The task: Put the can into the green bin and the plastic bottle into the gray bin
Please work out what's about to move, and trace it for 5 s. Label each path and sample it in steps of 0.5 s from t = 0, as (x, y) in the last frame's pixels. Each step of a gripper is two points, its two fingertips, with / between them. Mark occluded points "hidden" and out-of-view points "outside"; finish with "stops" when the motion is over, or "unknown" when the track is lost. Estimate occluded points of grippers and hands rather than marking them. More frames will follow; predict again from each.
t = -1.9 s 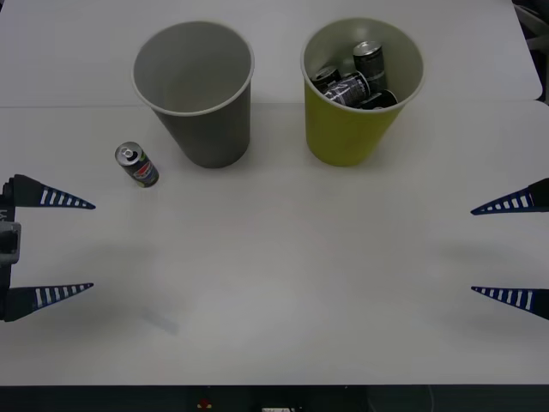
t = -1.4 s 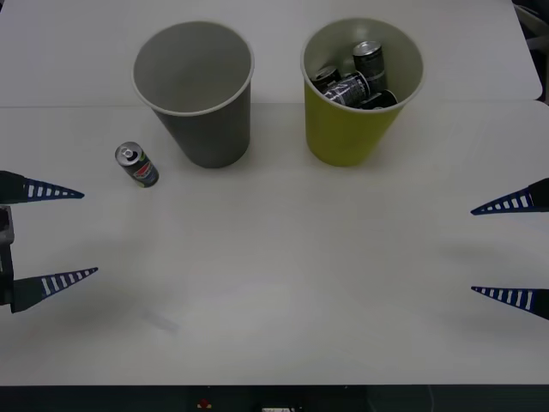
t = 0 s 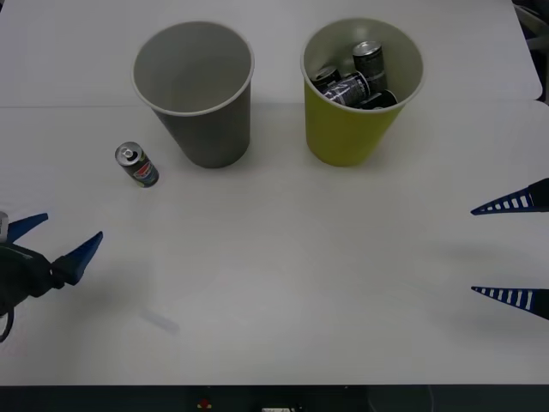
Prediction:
black Pepsi can: (137, 165) (137, 165) (137, 165) (137, 165) (137, 165) (137, 165) (137, 165) (138, 164) (124, 168) (108, 172) (91, 180)
robot's left gripper: (97, 236)/(46, 219) (98, 222)/(46, 219) (105, 214)/(51, 207) (124, 198)/(74, 189) (141, 183)/(93, 174) (161, 174)/(116, 166) (167, 164)/(122, 157) (152, 161)/(138, 159) (137, 160)/(134, 160) (118, 167)/(115, 166) (104, 177)/(101, 176)

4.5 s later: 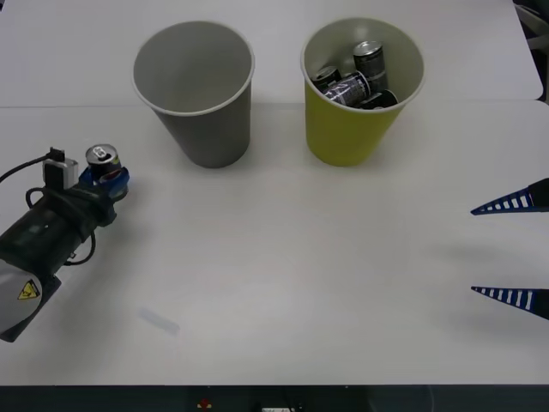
black Pepsi can: (107, 173) (89, 180) (71, 188) (59, 177) (80, 134) (147, 82) (234, 51) (301, 38) (344, 33) (359, 49) (360, 78)
robot's left gripper: (117, 168)/(114, 167) (103, 178)/(100, 176) (86, 187)/(82, 185) (71, 185)/(68, 183) (92, 145)/(89, 144) (157, 87)/(155, 86) (245, 56)/(242, 54) (310, 39)/(307, 36) (353, 28)/(349, 26) (372, 39)/(369, 36) (384, 61)/(355, 31)

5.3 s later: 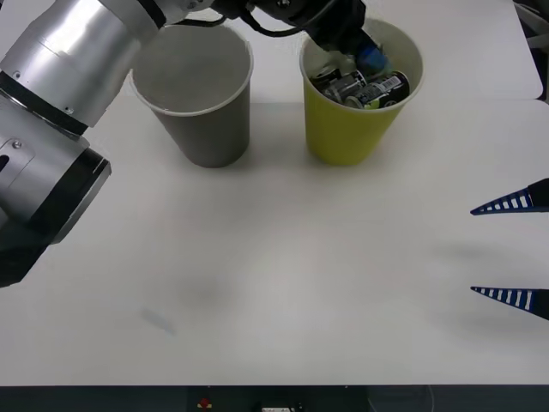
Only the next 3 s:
robot's left gripper: (381, 55)/(342, 14) (323, 55)/(289, 9) (248, 100)/(223, 45) (169, 166)/(157, 104) (108, 218)/(101, 154) (79, 262)/(74, 197) (62, 292)/(58, 223)

